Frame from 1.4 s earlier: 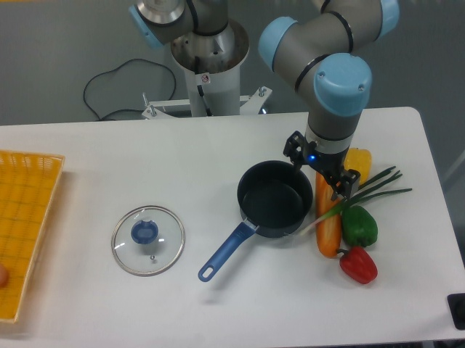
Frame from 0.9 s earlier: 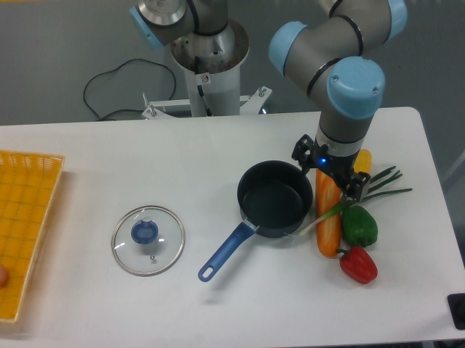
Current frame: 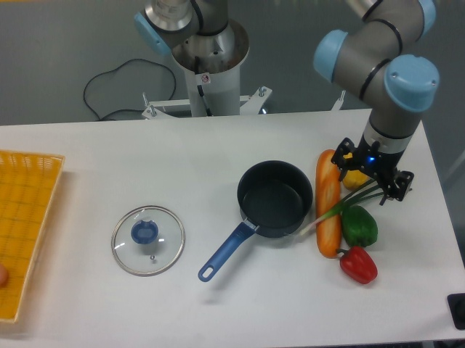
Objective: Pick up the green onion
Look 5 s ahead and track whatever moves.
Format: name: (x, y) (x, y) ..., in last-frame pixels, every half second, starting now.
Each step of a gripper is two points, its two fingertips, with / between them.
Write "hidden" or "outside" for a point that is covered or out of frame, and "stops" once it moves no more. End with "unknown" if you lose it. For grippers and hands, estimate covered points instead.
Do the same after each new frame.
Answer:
gripper: (383, 201)/(345, 179) (380, 200)/(344, 179) (371, 214)/(340, 188) (372, 206)/(343, 179) (382, 194)/(350, 173) (385, 204)/(352, 185) (380, 206)/(348, 187) (376, 206)/(345, 186) (371, 205)/(349, 190) (367, 203)/(353, 193) (366, 200)/(360, 196)

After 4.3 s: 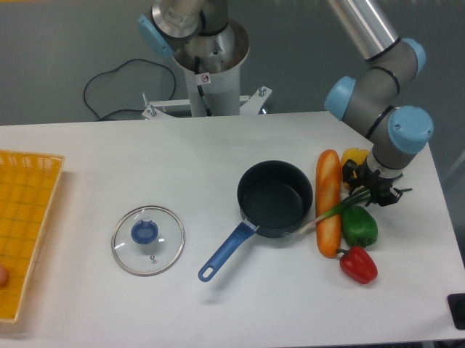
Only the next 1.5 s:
gripper: (369, 204)/(351, 192) (366, 201)/(358, 195) (371, 197)/(365, 193) (377, 188)/(371, 184)

